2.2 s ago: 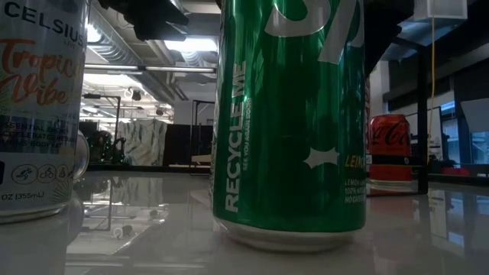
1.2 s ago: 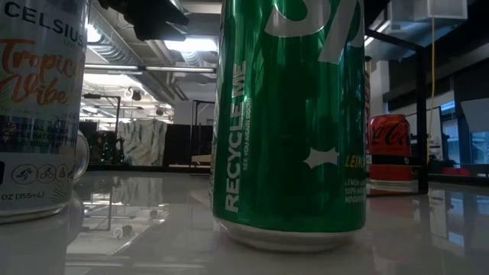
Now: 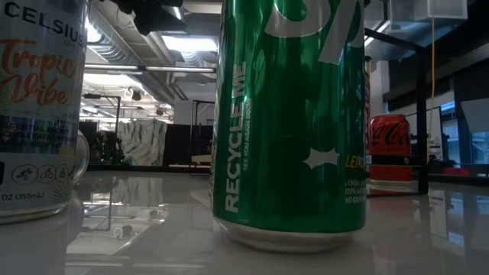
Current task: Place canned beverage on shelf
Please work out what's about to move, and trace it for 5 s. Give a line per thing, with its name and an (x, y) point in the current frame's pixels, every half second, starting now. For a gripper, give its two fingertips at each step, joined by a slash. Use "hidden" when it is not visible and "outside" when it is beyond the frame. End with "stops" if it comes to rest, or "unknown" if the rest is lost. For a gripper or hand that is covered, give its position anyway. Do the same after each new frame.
robot's left gripper: (187, 28)/(183, 7) (189, 19)/outside (210, 8)/outside (219, 25)/outside (221, 26)/outside (221, 27)/(218, 1) stops
robot's right gripper: (348, 11)/(338, 24) (364, 40)/(355, 50) (388, 80)/(375, 90) (389, 114)/(375, 119) (388, 130)/(373, 132) (385, 129)/(374, 132) (375, 128)/(383, 134) (372, 128)/(386, 135) (374, 128)/(383, 134) (392, 126)/(374, 131) (393, 127)/(373, 131)

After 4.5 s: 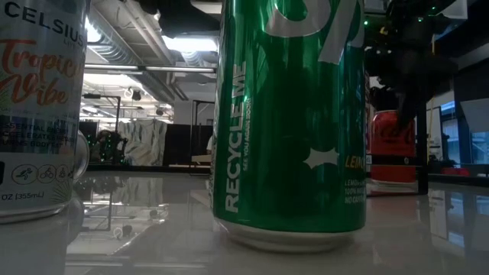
robot's right gripper: (392, 126)/(374, 131) (393, 127)/(373, 131) (392, 127)/(373, 131) (392, 127)/(373, 131) (387, 129)/(372, 131) (383, 128)/(368, 130) (383, 127)/(368, 131) (385, 128)/(369, 131) (374, 110)/(366, 118) (366, 111)/(373, 120) (376, 122)/(382, 129)

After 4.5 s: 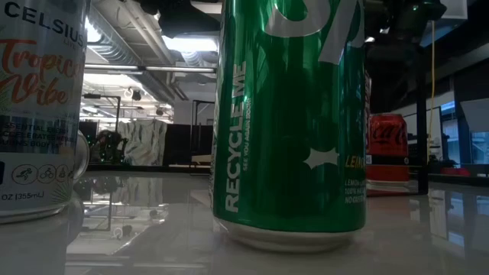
red Coca-Cola can: (387, 152) (387, 152) (387, 152) (386, 150) (381, 138) (371, 125) hidden hidden hidden hidden hidden
robot's right gripper: (366, 111)/(373, 120) (376, 122)/(382, 129) (372, 128)/(377, 135) (372, 129)/(377, 134) (373, 129)/(377, 134) (361, 103)/(363, 112) (335, 47)/(336, 63) (308, 44)/(304, 62) (290, 49)/(280, 67) (282, 74)/(272, 89) (280, 82)/(270, 96)

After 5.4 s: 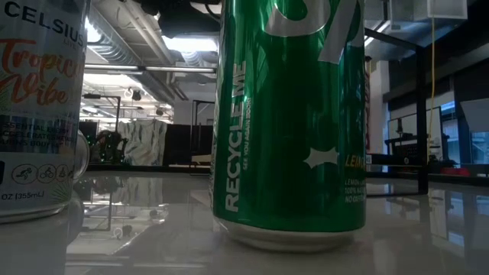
robot's right gripper: (280, 82)/(270, 96) (280, 82)/(270, 96) (280, 82)/(270, 96) (282, 79)/(269, 98) (287, 61)/(273, 83) (332, 16)/(313, 45) outside outside outside outside outside

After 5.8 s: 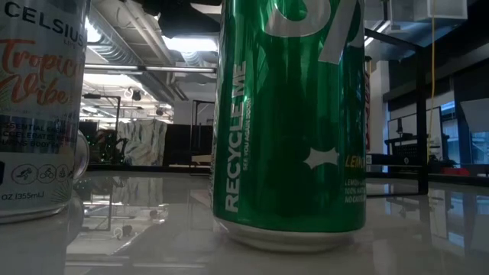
robot's right gripper: outside outside outside outside (478, 35)/(441, 47) (381, 58)/(365, 62) (341, 75)/(324, 79) (327, 87)/(309, 90) (319, 79)/(301, 85) (327, 86)/(307, 89) (324, 87)/(305, 90)

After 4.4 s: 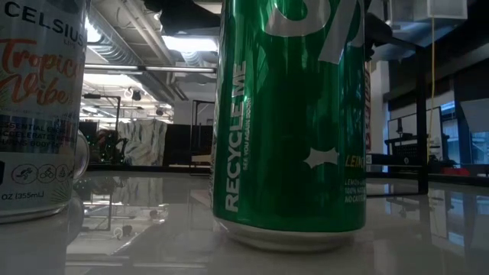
robot's right gripper: (326, 86)/(307, 89) (324, 87)/(305, 90) (324, 89)/(305, 93) (325, 102)/(305, 105) (322, 103)/(302, 105) (322, 103)/(302, 105) (326, 103)/(300, 106) (332, 104)/(308, 106) (351, 83)/(325, 87) (348, 75)/(332, 82) (319, 93)/(307, 103)

